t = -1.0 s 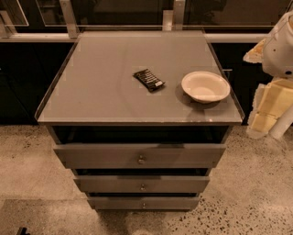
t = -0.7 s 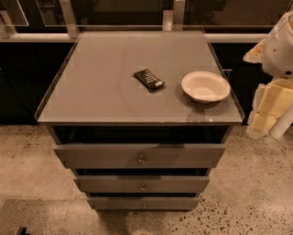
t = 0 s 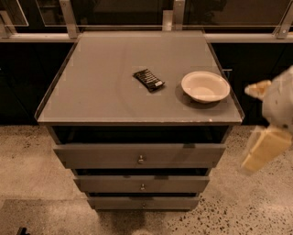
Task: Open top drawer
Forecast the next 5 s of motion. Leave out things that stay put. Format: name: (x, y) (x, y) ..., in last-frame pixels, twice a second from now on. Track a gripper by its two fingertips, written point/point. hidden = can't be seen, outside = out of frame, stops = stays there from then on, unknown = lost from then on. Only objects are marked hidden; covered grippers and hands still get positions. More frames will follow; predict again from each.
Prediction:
robot gripper with yellow fingers: (245, 90)/(244, 171) (234, 134)/(228, 196) (228, 155)/(223, 185) (224, 163)/(223, 175) (218, 161)/(218, 166) (210, 153)/(210, 157) (202, 145)/(202, 148) (197, 143)/(197, 146) (187, 137)/(186, 140) (179, 133)/(179, 136) (173, 130)/(173, 133)

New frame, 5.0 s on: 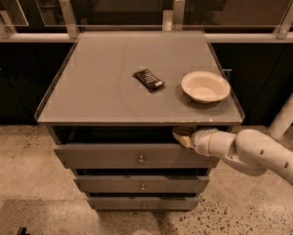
gray drawer with metal knob: (140, 139) (140, 139) (140, 142) (140, 145) (139, 147) (140, 151) (139, 158) (139, 160) (138, 165) (139, 170) (139, 170)
robot gripper with yellow fingers: (173, 130)/(173, 133) (171, 132)/(171, 134) (169, 134)/(169, 137) (168, 137)/(168, 139) (169, 140)/(169, 143) (171, 144)/(171, 147) (174, 151)/(174, 154) (174, 154)/(174, 157) (173, 163)/(173, 166) (175, 174)/(174, 177) (176, 175)/(175, 179)

